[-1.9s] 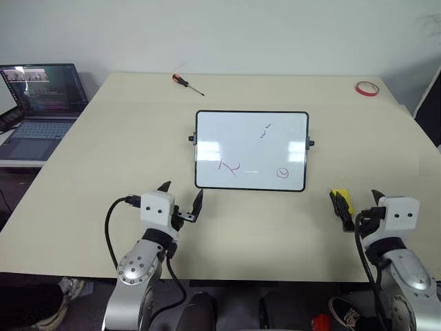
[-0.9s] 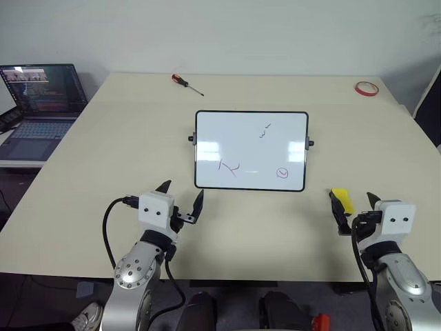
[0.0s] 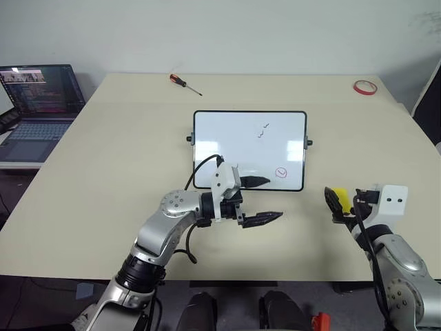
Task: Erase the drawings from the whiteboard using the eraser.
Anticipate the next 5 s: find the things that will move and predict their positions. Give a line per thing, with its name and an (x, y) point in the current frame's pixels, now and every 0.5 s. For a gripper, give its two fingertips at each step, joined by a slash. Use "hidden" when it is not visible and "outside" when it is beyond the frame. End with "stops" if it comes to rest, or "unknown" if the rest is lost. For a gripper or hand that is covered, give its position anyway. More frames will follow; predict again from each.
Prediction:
left gripper: (270, 181)/(283, 213) (265, 185)/(272, 218) (266, 183)/(274, 217) (267, 182)/(276, 215) stops
right gripper: (326, 187)/(357, 189) (321, 194)/(351, 192) (322, 194)/(351, 190) (325, 194)/(354, 190) (325, 193)/(353, 189) (336, 193)/(354, 190) (343, 194)/(355, 191) (339, 187)/(361, 185) (323, 187)/(353, 184) (318, 193)/(348, 188) (321, 190)/(343, 188)

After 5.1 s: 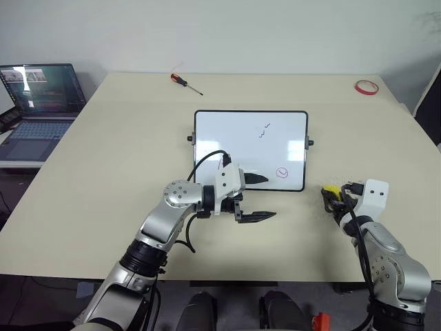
yellow and black eraser: (333, 198) (328, 198) (328, 198) (328, 198) (328, 198) (328, 198) (326, 197) (335, 194) (319, 163) (304, 131) (286, 118)
left gripper: (269, 179)/(276, 213) (267, 177)/(275, 210) (267, 178)/(275, 211) (240, 188)/(252, 219) (240, 189)/(251, 220) (238, 189)/(250, 220) (236, 188)/(248, 219) (238, 184)/(250, 215) (231, 174)/(246, 201) (224, 163)/(242, 187) (215, 155)/(238, 176)
right gripper: (322, 189)/(342, 188) (334, 191)/(346, 190) (334, 182)/(358, 184) (326, 181)/(355, 180) (317, 188)/(346, 185) (309, 192)/(338, 187) (316, 188)/(336, 188) (325, 185)/(344, 185) (310, 157)/(328, 157) (294, 128)/(313, 128) (277, 118)/(295, 117)

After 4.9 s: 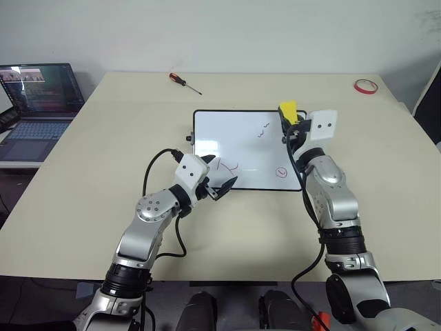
yellow and black eraser: (289, 114) (272, 131) (270, 125) (269, 129) (273, 143) (310, 155) (320, 186) (304, 170) (294, 171) (288, 175) (291, 177)
left gripper: (216, 155)/(238, 176) (215, 155)/(237, 175) (214, 154)/(236, 174) (213, 154)/(235, 174) (216, 169)/(238, 190) (209, 185)/(232, 206) (205, 186)/(228, 207) (209, 179)/(231, 201) (210, 173)/(233, 195) (211, 169)/(234, 192) (210, 169)/(234, 191)
right gripper: (280, 114)/(298, 114) (264, 133)/(281, 130) (263, 129)/(279, 125) (263, 135)/(279, 129) (265, 146)/(282, 141) (299, 156)/(318, 151) (309, 189)/(327, 181) (295, 173)/(310, 164) (288, 174)/(299, 165) (282, 179)/(290, 169) (285, 181)/(293, 171)

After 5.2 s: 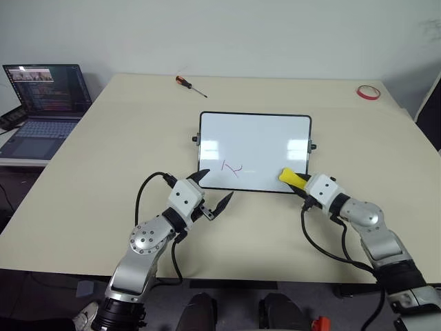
yellow and black eraser: (293, 179) (305, 188) (306, 193) (297, 190) (273, 180) (244, 171) (223, 161) (236, 146) (242, 148) (247, 157) (264, 150)
left gripper: (210, 169)/(234, 191) (214, 168)/(238, 190) (205, 173)/(230, 194) (188, 177)/(216, 194) (180, 177)/(209, 191) (178, 175)/(207, 190) (177, 173)/(207, 188) (181, 171)/(210, 186) (185, 170)/(214, 186) (189, 170)/(217, 185) (198, 168)/(225, 186)
right gripper: (287, 183)/(296, 172) (301, 193)/(309, 183) (300, 198)/(311, 187) (290, 195)/(301, 183) (268, 186)/(277, 174) (241, 177)/(248, 166) (221, 167)/(227, 156) (232, 152)/(238, 141) (238, 154)/(245, 143) (244, 162)/(251, 151) (259, 156)/(269, 144)

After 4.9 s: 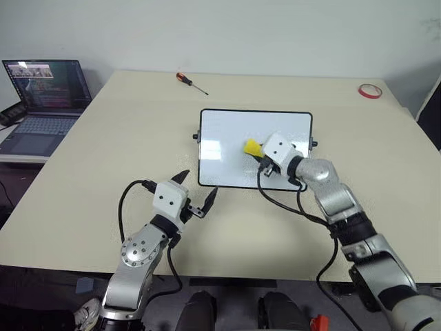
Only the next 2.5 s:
yellow and black eraser: (256, 150) (296, 151) (340, 189) (345, 198) stops
left gripper: (189, 170)/(218, 186) (232, 159)/(252, 184) (267, 184)/(276, 216) (267, 183)/(274, 214) (269, 183)/(275, 215) (252, 156)/(269, 181)
right gripper: (252, 155)/(260, 144) (289, 157)/(304, 146) (329, 188)/(347, 182) (335, 194)/(351, 189) (336, 199)/(359, 188) (340, 170)/(372, 172)

